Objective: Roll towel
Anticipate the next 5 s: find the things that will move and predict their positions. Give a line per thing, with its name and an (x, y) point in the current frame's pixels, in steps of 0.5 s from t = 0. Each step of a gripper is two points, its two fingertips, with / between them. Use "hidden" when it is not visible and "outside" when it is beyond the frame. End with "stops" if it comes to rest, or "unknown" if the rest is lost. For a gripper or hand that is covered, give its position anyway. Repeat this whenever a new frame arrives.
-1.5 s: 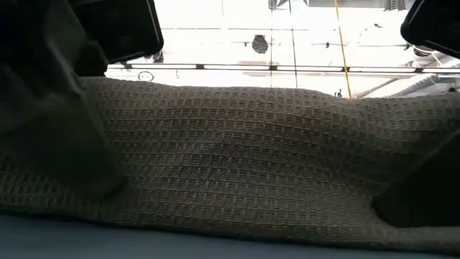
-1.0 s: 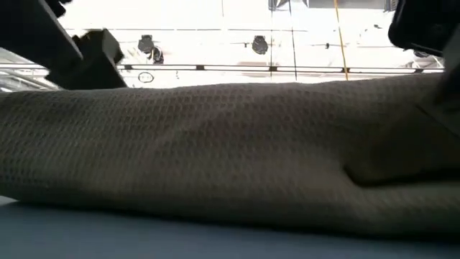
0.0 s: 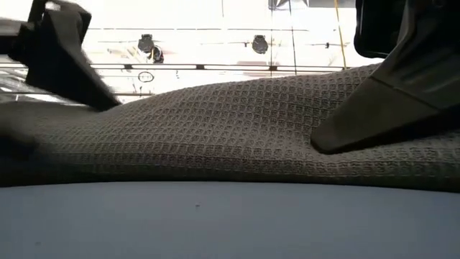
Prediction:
grey waffle-weave towel: (248, 132) (255, 148) (262, 164) (256, 172) (244, 176) (232, 177) (236, 178) (237, 176) (240, 171) (244, 168) (244, 166)
left gripper: (32, 146)/(122, 115) (53, 174)/(111, 149) (73, 203)/(101, 183) (97, 194)/(116, 179) (96, 190)/(114, 178) (88, 193)/(107, 178) (75, 193)/(96, 178) (70, 191)/(92, 177) (66, 191)/(87, 176) (54, 192)/(79, 177) (59, 189)/(82, 175)
right gripper: (315, 142)/(349, 122) (359, 145)/(354, 124) (402, 147)/(359, 126) (373, 169)/(336, 146) (341, 158)/(316, 141) (319, 197)/(304, 163) (325, 204)/(333, 170) (348, 151)/(345, 147) (323, 171)/(339, 153) (357, 180)/(358, 152) (339, 197)/(357, 163)

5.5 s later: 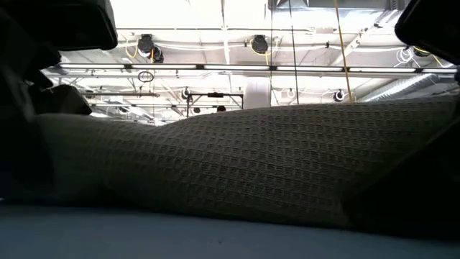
grey waffle-weave towel: (244, 164) (237, 142) (230, 123) (230, 122) (241, 140) (244, 158) (248, 160) (251, 164) (245, 156) (244, 148) (249, 146)
left gripper: (42, 196)/(79, 175) (0, 47)/(85, 63) (0, 50)/(80, 60) (0, 158)/(75, 133) (66, 212)/(90, 169) (128, 193)/(140, 165) (138, 184)/(149, 162) (153, 184)/(162, 162) (152, 110)/(175, 125) (132, 104)/(171, 118) (107, 175)/(157, 147)
right gripper: (345, 205)/(363, 165) (305, 157)/(341, 137) (311, 117)/(345, 108) (303, 114)/(341, 104) (341, 120)/(363, 108) (459, 61)/(393, 56) (431, 155)/(379, 119) (406, 201)/(383, 165) (406, 195)/(382, 162) (396, 168)/(368, 141) (367, 150)/(346, 130)

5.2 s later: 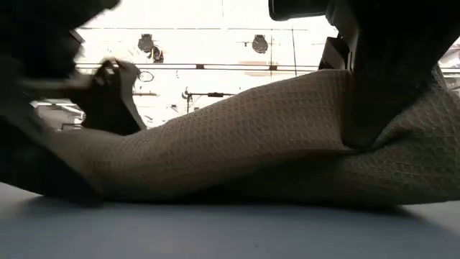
grey waffle-weave towel: (252, 145) (251, 144) (266, 149) (266, 155) (259, 162) (255, 168) (255, 171) (261, 171) (254, 166) (254, 164) (258, 169)
left gripper: (97, 203)/(151, 158) (121, 194)/(144, 171) (131, 177)/(147, 160) (128, 178)/(146, 160) (131, 178)/(147, 160) (133, 178)/(149, 161) (135, 179)/(151, 162) (152, 180)/(167, 162) (125, 95)/(167, 113) (66, 94)/(141, 91) (89, 192)/(147, 157)
right gripper: (356, 142)/(338, 126) (399, 131)/(370, 109) (459, 108)/(438, 94) (459, 65)/(399, 54) (433, 125)/(376, 105) (416, 179)/(362, 146) (416, 223)/(363, 174) (405, 224)/(374, 186) (391, 220)/(374, 187) (417, 222)/(388, 187) (415, 222)/(385, 186)

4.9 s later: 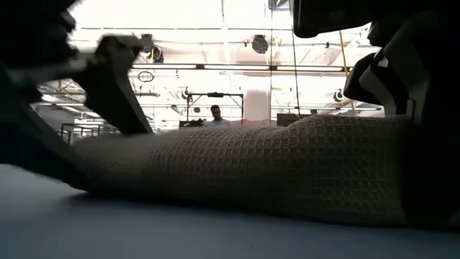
grey waffle-weave towel: (262, 170) (242, 164) (227, 150) (231, 141) (231, 150) (219, 155) (207, 165) (200, 165) (193, 160) (191, 161) (195, 169)
left gripper: (101, 191)/(157, 155) (42, 195)/(108, 166) (0, 193)/(46, 166) (0, 171)/(32, 154) (3, 164)/(46, 150) (18, 157)/(61, 147) (18, 155)/(64, 147) (9, 124)/(68, 127) (0, 36)/(79, 69) (0, 118)/(79, 109) (6, 162)/(95, 146)
right gripper: (415, 222)/(388, 187) (415, 222)/(372, 180) (439, 198)/(375, 155) (456, 94)/(381, 83) outside (413, 146)/(343, 110) (397, 209)/(337, 160) (387, 222)/(341, 181) (363, 213)/(335, 183) (347, 208)/(322, 181) (340, 206)/(318, 180)

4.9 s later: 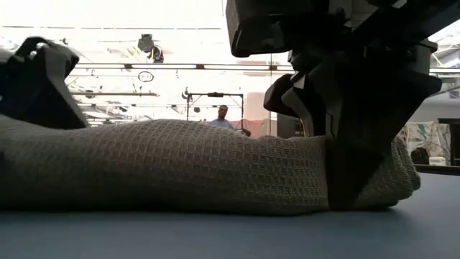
grey waffle-weave towel: (194, 168) (198, 170) (199, 166) (201, 163) (221, 161) (230, 163) (228, 168) (222, 164) (216, 154) (187, 142) (183, 147)
left gripper: (0, 158)/(93, 144) (30, 175)/(101, 155) (17, 174)/(69, 155) (4, 173)/(37, 155) (0, 173)/(14, 155) (0, 179)/(23, 159) (0, 183)/(41, 162) (0, 179)/(56, 156) (0, 173)/(72, 147) outside (0, 158)/(47, 140)
right gripper: (340, 206)/(318, 180) (340, 206)/(318, 180) (362, 182)/(325, 162) (384, 158)/(332, 145) (438, 62)/(354, 65) (459, 80)/(362, 67) (420, 166)/(356, 130) (375, 186)/(335, 152) (344, 163)/(305, 140) (285, 132)/(259, 122) (266, 128)/(244, 121)

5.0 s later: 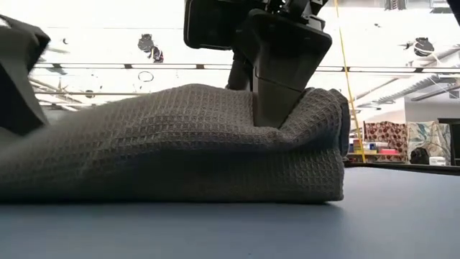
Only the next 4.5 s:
grey waffle-weave towel: (183, 147) (188, 151) (193, 153) (194, 152) (190, 150) (180, 147) (182, 151) (180, 154) (175, 154) (173, 149)
left gripper: (0, 158)/(47, 140) (0, 179)/(50, 161) (0, 194)/(61, 175) (16, 195)/(85, 164) (24, 183)/(92, 153) (20, 151)/(75, 140) (24, 161)/(71, 145) (19, 172)/(63, 152) (7, 168)/(55, 149) (2, 135)/(57, 127)
right gripper: (266, 128)/(244, 121) (264, 130)/(242, 122) (266, 132)/(243, 124) (272, 134)/(248, 125) (283, 120)/(262, 118) (303, 85)/(287, 97) (341, 128)/(297, 107) (341, 172)/(301, 134) (309, 197)/(297, 164) (313, 190)/(293, 160)

